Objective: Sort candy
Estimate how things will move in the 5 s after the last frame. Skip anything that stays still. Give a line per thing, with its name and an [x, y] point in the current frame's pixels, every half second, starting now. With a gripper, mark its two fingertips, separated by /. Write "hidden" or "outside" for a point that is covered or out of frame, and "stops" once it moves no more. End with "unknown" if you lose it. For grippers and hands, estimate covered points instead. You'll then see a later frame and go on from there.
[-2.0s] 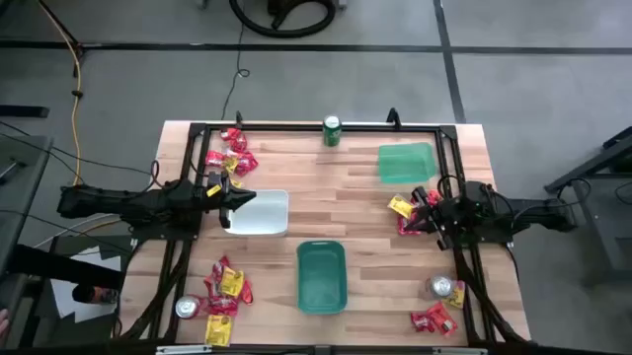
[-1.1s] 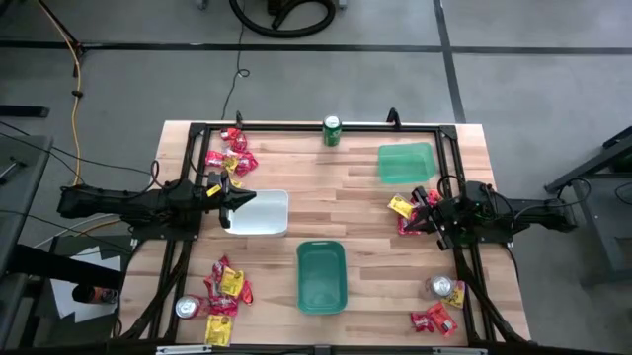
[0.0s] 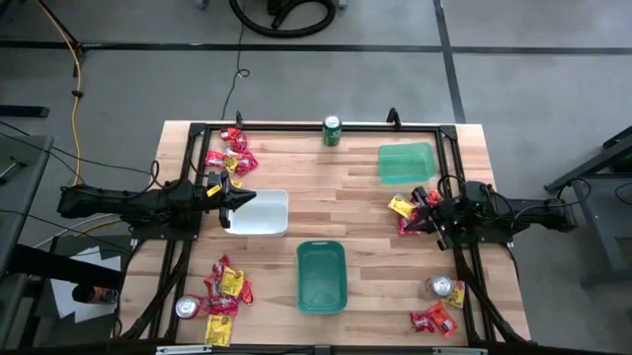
yellow candy packet: [230, 163] [230, 163] hidden [230, 163] [231, 164] [231, 165] [229, 150] [243, 192] [255, 207] [267, 227] [267, 226]
robot's left gripper: [256, 195]/[256, 195] [248, 172]/[248, 172] [268, 146]/[269, 147] [225, 154]/[238, 158] [220, 156]/[232, 161] [228, 159]/[234, 161] [238, 143]/[238, 143] [248, 201]/[248, 201] [250, 206]/[252, 211] [257, 202]/[260, 214] [274, 171]/[277, 184]
robot's right gripper: [404, 229]/[404, 229] [404, 229]/[404, 229] [404, 229]/[404, 229] [404, 229]/[404, 229] [404, 229]/[404, 229] [404, 229]/[404, 229] [404, 229]/[404, 229] [404, 229]/[404, 229] [404, 229]/[404, 229] [404, 229]/[404, 229] [397, 196]/[397, 196]

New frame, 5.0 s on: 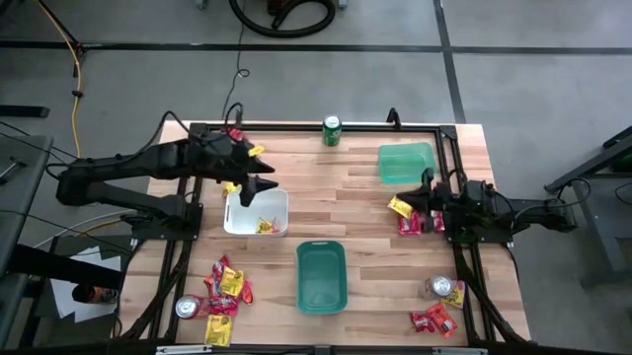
yellow candy packet: [401, 206] [401, 206] [401, 206] [401, 206] [401, 206] [402, 208] [349, 182] [324, 194] [315, 197] [307, 193] [275, 199]
robot's left gripper: [274, 171]/[277, 184] [255, 149]/[257, 162] [252, 146]/[256, 158] [251, 150]/[255, 162] [251, 150]/[255, 162] [251, 148]/[255, 160] [261, 146]/[268, 159] [312, 180]/[309, 195] [319, 188]/[315, 202] [315, 195]/[315, 196] [262, 191]/[262, 191]
robot's right gripper: [397, 196]/[397, 196] [435, 152]/[435, 152] [384, 147]/[384, 147] [396, 195]/[404, 189] [393, 208]/[402, 201] [396, 209]/[400, 206] [346, 184]/[346, 184] [324, 193]/[324, 193] [317, 196]/[317, 196] [318, 191]/[317, 184] [341, 179]/[340, 166]

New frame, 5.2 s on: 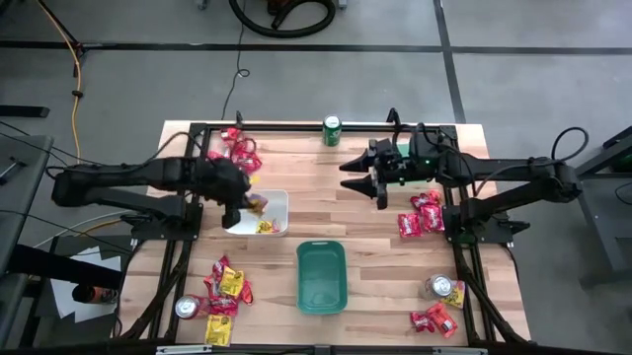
yellow candy packet: hidden hidden hidden [232, 186] [231, 185] [229, 186] [240, 166] [275, 138] [286, 165] [269, 189] [262, 207]
robot's left gripper: [253, 206]/[253, 206] [245, 207]/[247, 215] [232, 168]/[241, 178] [229, 173]/[239, 180] [225, 184]/[236, 190] [226, 185]/[230, 188] [236, 161]/[236, 161] [275, 139]/[275, 139] [291, 164]/[291, 164] [260, 203]/[260, 203] [252, 205]/[253, 211]
robot's right gripper: [340, 182]/[340, 169] [341, 184]/[340, 171] [341, 181]/[341, 168] [341, 180]/[341, 168] [341, 180]/[341, 168] [340, 180]/[340, 168] [340, 180]/[340, 167] [328, 173]/[330, 160] [303, 174]/[306, 159] [325, 182]/[328, 167] [343, 187]/[346, 173]

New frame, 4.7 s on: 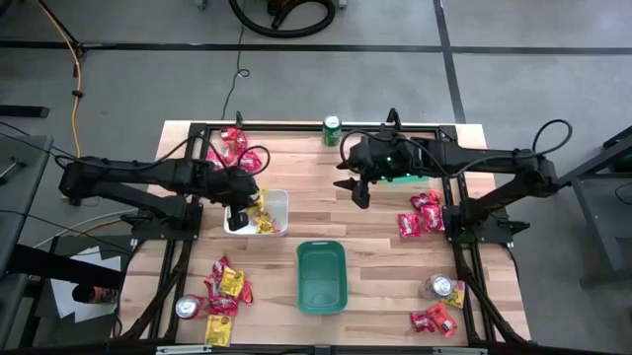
yellow candy packet: [259, 201] [264, 211] stops
silver soda can: [437, 287] [437, 287] [437, 287] [437, 287] [437, 287] [436, 287] [432, 285] [427, 283] stops
robot's left gripper: [254, 204]/[254, 205] [254, 198]/[257, 209] [277, 186]/[280, 198] [278, 182]/[281, 195] [286, 169]/[290, 180] [288, 161]/[292, 170] stops
robot's right gripper: [335, 184]/[338, 170] [348, 192]/[351, 178] [381, 208]/[388, 196] [435, 258]/[443, 245] [466, 289]/[471, 274] [462, 294]/[463, 278] [450, 293]/[451, 277] [438, 289]/[439, 274] [458, 300]/[457, 283] [454, 299]/[454, 283] [469, 301]/[468, 285]

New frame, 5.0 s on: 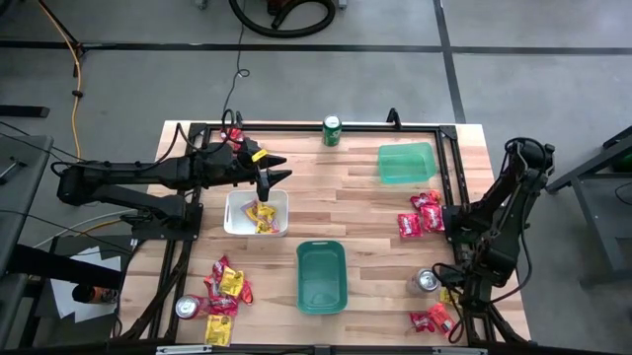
silver soda can: [423, 282] [423, 282] [420, 283] [417, 283] [416, 283] [413, 281] [411, 280] stops
robot's right gripper: [469, 301]/[468, 285] [466, 300]/[466, 284] [461, 300]/[462, 284] [448, 298]/[448, 283] [433, 295]/[433, 280] [420, 294]/[419, 279] [438, 295]/[437, 280] [453, 292]/[453, 277] [449, 298]/[451, 283] [449, 297]/[450, 283] [452, 293]/[452, 287]

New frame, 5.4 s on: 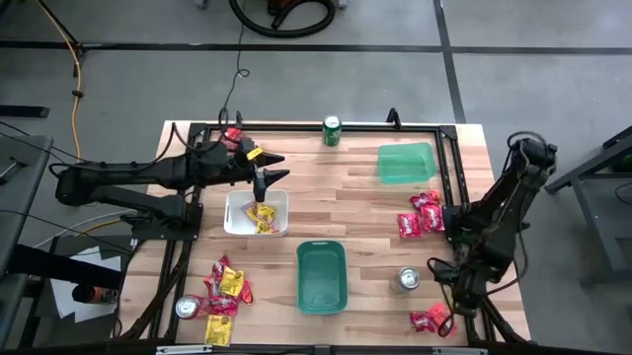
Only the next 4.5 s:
yellow candy packet: hidden [407, 241] [337, 202] [317, 186] [313, 185] [298, 179] [282, 174] [264, 194] [246, 214] [242, 221]
robot's left gripper: [285, 159]/[289, 171] [272, 153]/[275, 165] [305, 181]/[307, 195] [315, 181]/[317, 195] [315, 182]/[317, 196] [317, 189]/[317, 190] [278, 178]/[278, 178] [246, 221]/[246, 221] [241, 217]/[244, 226] [231, 249]/[232, 262]
robot's right gripper: [458, 295]/[458, 294] [419, 231]/[419, 231] [334, 189]/[334, 189] [318, 191]/[318, 191] [320, 190]/[320, 190] [318, 191]/[319, 188] [342, 176]/[350, 160] [352, 179]/[361, 164] stops

